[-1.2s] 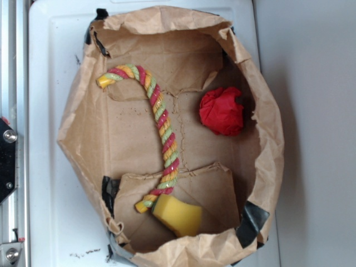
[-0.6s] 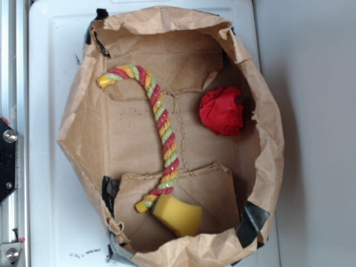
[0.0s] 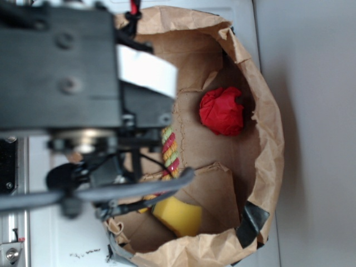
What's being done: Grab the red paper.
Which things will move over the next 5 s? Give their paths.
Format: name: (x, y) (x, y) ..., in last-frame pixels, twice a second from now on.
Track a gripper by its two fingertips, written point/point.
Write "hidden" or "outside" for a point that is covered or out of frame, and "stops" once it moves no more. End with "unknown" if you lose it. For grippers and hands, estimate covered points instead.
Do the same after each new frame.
crumpled red paper: (222, 111) (222, 111) (222, 111) (222, 111) (222, 111) (222, 111) (222, 111) (224, 110) (227, 108) (227, 107) (197, 109)
robot's right gripper: (121, 81)/(133, 150) (144, 76)/(156, 140) (165, 69)/(179, 132) (188, 69)/(204, 128) (198, 75)/(213, 131) (221, 80)/(235, 133) (240, 79)/(253, 128) (234, 71)/(246, 118) (240, 69)/(252, 115) (242, 82)/(251, 117) (214, 84)/(224, 120)

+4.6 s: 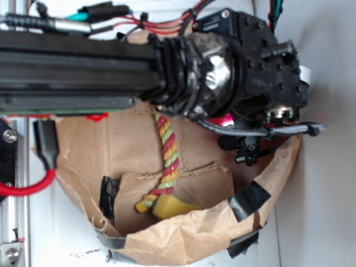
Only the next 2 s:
crumpled red paper: (226, 107) (190, 109) (168, 109) (152, 107) (149, 101)
robot's right gripper: (239, 83)/(248, 117) (207, 85)/(217, 121) (189, 84)/(201, 125) (180, 71)/(193, 117) (180, 68)/(194, 118)

